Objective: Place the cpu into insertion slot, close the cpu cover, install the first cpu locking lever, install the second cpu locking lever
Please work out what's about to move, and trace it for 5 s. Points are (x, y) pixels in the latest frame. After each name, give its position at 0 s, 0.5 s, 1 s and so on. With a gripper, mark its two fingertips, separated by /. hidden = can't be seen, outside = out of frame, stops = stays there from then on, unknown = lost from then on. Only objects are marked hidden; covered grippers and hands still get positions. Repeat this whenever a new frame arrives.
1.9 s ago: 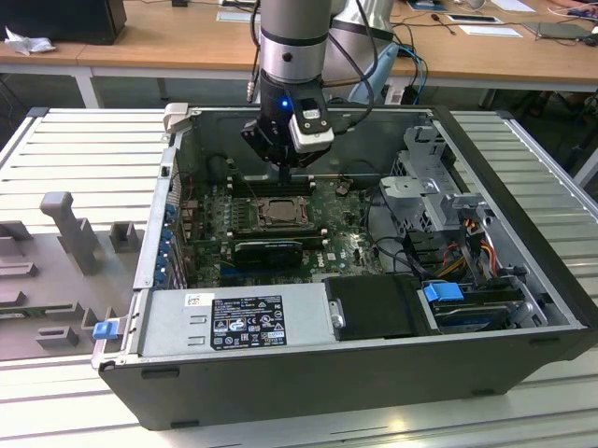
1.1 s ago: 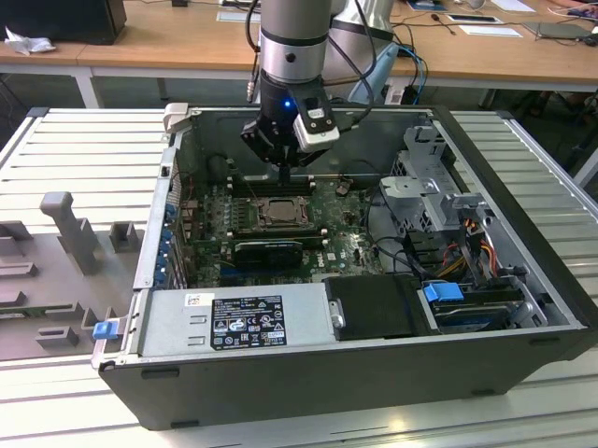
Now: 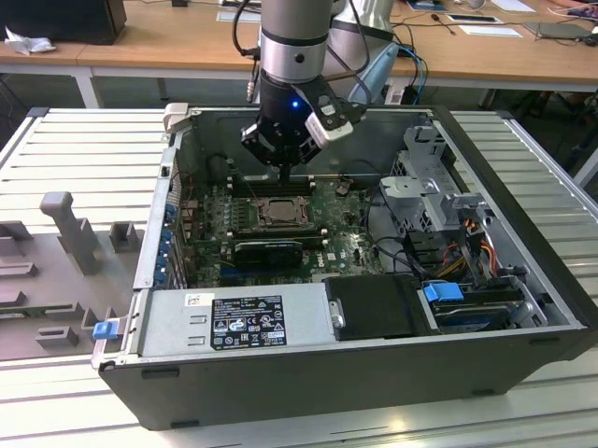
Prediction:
gripper: (283, 184)/(283, 184) (277, 184)/(277, 184) (275, 185)/(275, 185) (272, 185)/(271, 185) (269, 185)/(269, 185) (267, 185)/(266, 185) (262, 185)/(262, 185) (250, 186)/(249, 186) (239, 186)/(239, 186) (231, 182)/(231, 182) (231, 179)/(231, 179)

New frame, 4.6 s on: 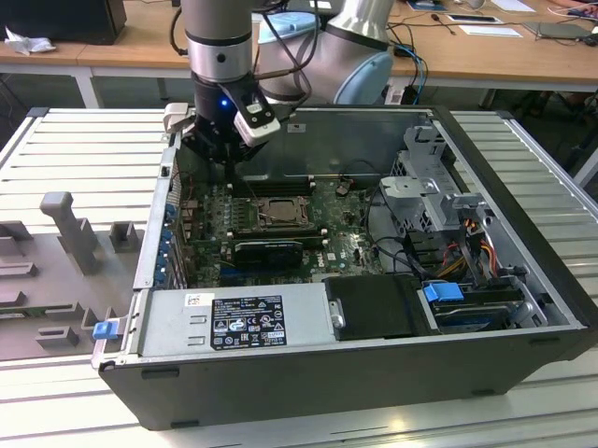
metal CPU locking lever: (251, 190) (252, 190) (254, 189) (255, 189) (258, 189) (263, 189) (268, 189) (273, 189) stops
gripper: (231, 181)/(231, 181) (231, 179)/(231, 179) (233, 178)/(232, 178) (240, 178)/(239, 178) (251, 178)/(251, 178) (256, 178)/(255, 178) (258, 178)/(258, 178) (263, 178)/(263, 178) (267, 178)/(267, 178) (271, 177)/(270, 178) (275, 178)/(275, 178)

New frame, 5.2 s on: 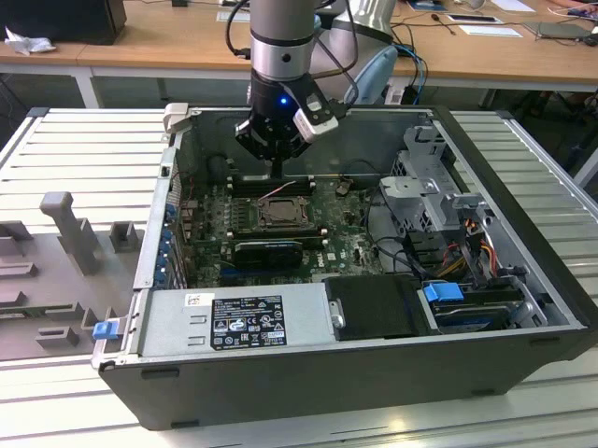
gripper: (278, 178)/(277, 178) (280, 179)/(279, 179) (279, 178)/(279, 178) (279, 182)/(279, 182) (279, 181)/(279, 181) (279, 184)/(279, 184) (282, 187)/(281, 187) (287, 188)/(287, 188) (289, 190)/(289, 190) stops

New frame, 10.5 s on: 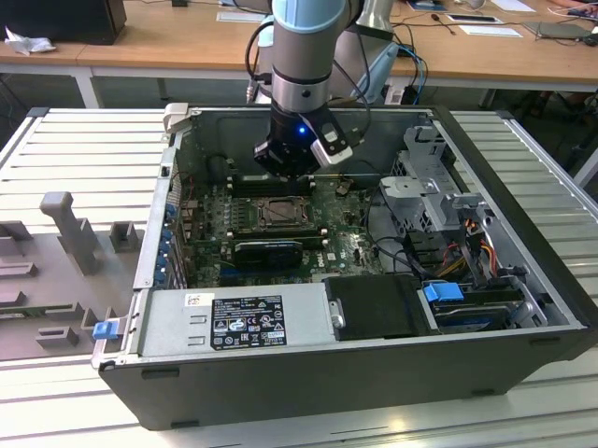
gripper: (291, 191)/(290, 191) (291, 193)/(291, 193) (292, 187)/(291, 187) (292, 182)/(292, 182) (292, 175)/(292, 175) (293, 169)/(293, 169) stops

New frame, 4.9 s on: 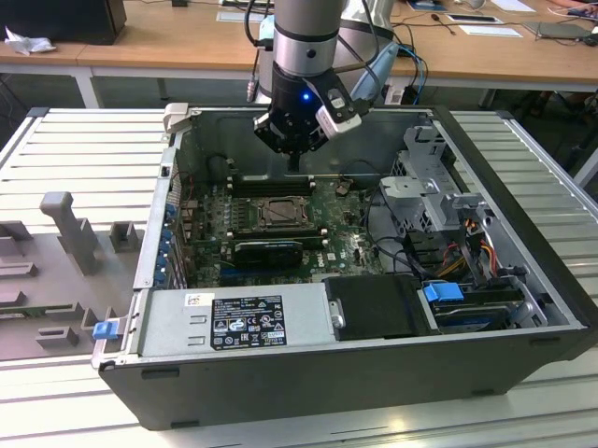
gripper: (293, 170)/(293, 170) (293, 171)/(293, 171) (294, 174)/(293, 174) (294, 178)/(294, 178) (294, 187)/(293, 187) (292, 195)/(291, 195) (292, 207)/(291, 207) (290, 210)/(289, 210) (289, 214)/(288, 214) (276, 217)/(275, 217) (270, 220)/(269, 220)

